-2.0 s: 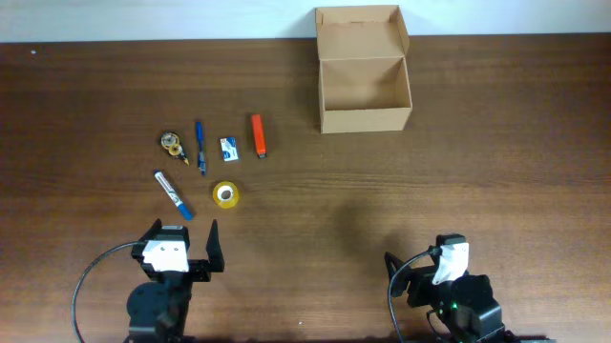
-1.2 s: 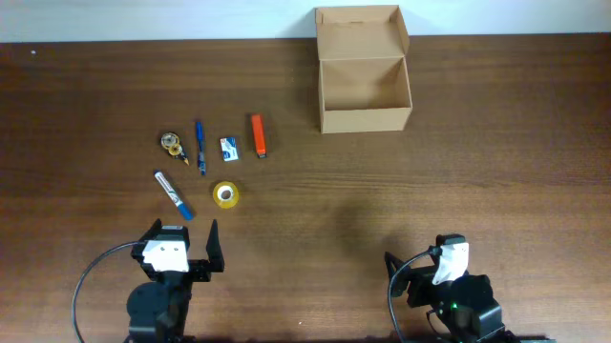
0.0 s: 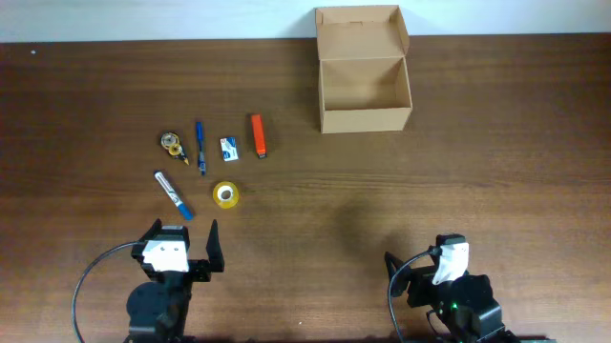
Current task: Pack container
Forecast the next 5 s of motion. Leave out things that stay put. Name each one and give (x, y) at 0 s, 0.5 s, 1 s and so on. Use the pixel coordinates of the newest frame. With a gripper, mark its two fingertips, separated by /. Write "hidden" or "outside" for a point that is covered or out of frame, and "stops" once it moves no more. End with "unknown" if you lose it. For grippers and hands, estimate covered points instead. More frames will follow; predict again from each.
open cardboard box: (364, 72) (364, 72) (364, 72) (364, 72) (364, 72) (364, 72) (364, 72) (364, 72) (364, 72) (361, 76) (350, 95)
robot's right gripper: (388, 255)/(428, 249) (388, 256)/(428, 249) (388, 256)/(428, 249) (388, 256)/(428, 249) (387, 248)/(427, 241) (389, 235)/(428, 229) (370, 204)/(413, 197) (369, 107)/(416, 102) (393, 74)/(431, 70) (400, 86)/(401, 85) (404, 101)/(405, 101)

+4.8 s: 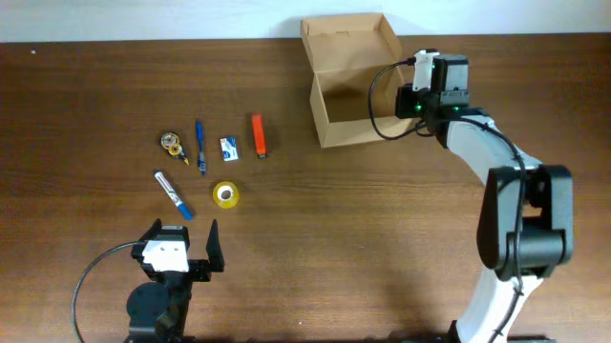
open cardboard box: (356, 82) (341, 114) (324, 133) (320, 144) (322, 151) (322, 154) (321, 155) (321, 155) (331, 145) (329, 147) (327, 152)
robot's right gripper: (401, 91)/(401, 91) (395, 112)/(396, 112) (367, 143)/(368, 143) (368, 154)/(368, 154) (371, 159)/(371, 159) (356, 167)/(377, 164) (361, 174)/(374, 172) (368, 178)/(372, 179) (370, 181)/(372, 181) (370, 181)/(372, 181) (366, 178)/(376, 178)

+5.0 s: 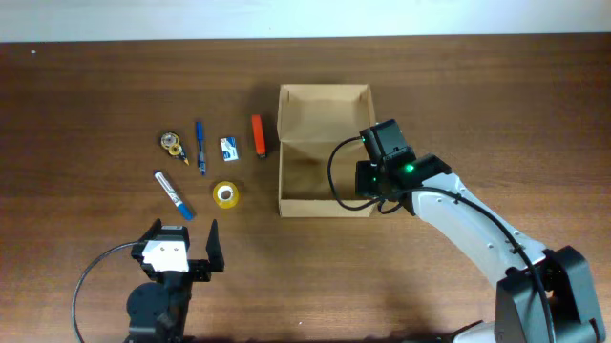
robot's left gripper: (163, 222)/(214, 223) (163, 222)/(214, 223) (163, 222)/(214, 223) (163, 222)/(214, 223) (163, 222)/(214, 223) (163, 222)/(214, 223) (163, 222)/(214, 223) (163, 222)/(214, 223) (162, 221)/(214, 222) (167, 216)/(218, 218) (164, 164)/(215, 165)
robot's right gripper: (366, 178)/(376, 178) (358, 181)/(392, 178) (372, 204)/(409, 190) (408, 274)/(446, 251) (408, 294)/(453, 263) stops

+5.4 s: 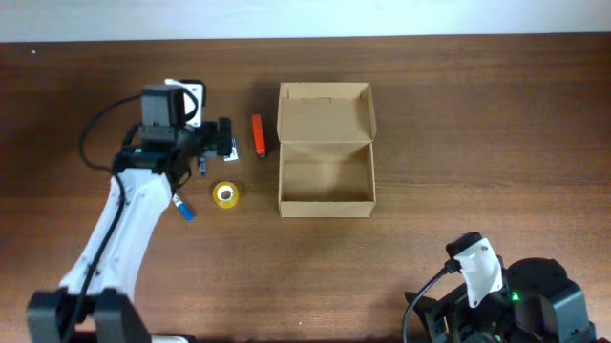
red stapler: (259, 135) (259, 135) (259, 135) (259, 135) (259, 135) (256, 135) (247, 123) (238, 93) (311, 145) (320, 172) (321, 189)
robot's left gripper: (182, 128)/(229, 129) (203, 119)/(247, 121) (220, 120)/(262, 122) (231, 117)/(271, 117) (242, 126)/(272, 127) (246, 133)/(264, 133) (245, 135)/(252, 134) (237, 89)/(246, 90) (317, 137)/(322, 145) (326, 173)/(328, 181) (323, 185)/(325, 195)

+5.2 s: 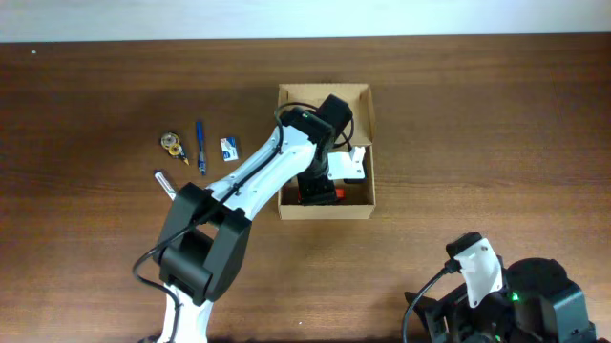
robot's left gripper: (319, 177)/(324, 205) (325, 137)/(333, 165) (194, 83)/(225, 97) (201, 133)/(230, 132) (216, 147)/(243, 145) (216, 148)/(242, 143) (218, 150)/(240, 146) (220, 152)/(240, 148) (225, 151)/(235, 150) (219, 118)/(230, 118) (317, 125)/(326, 132)

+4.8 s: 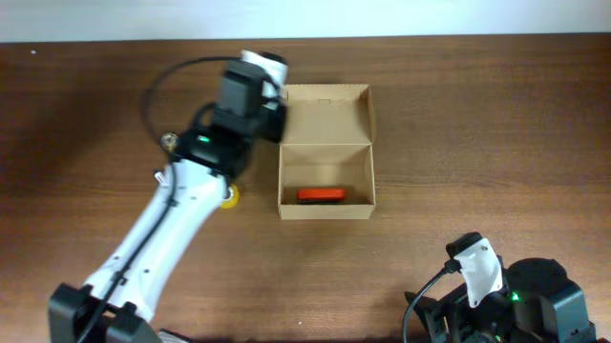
yellow tape roll: (225, 194) hidden (225, 194) hidden hidden (225, 194) hidden hidden hidden (268, 120) (337, 140)
robot's left gripper: (267, 99)/(278, 102) (348, 173)/(353, 183) (355, 180)/(359, 197) (335, 142)/(351, 171) (193, 112)/(229, 127) (196, 171)/(234, 180) (207, 189)/(243, 196) (215, 195)/(242, 199) (218, 189)/(238, 191) (264, 114)/(286, 123) (341, 140)/(358, 155)

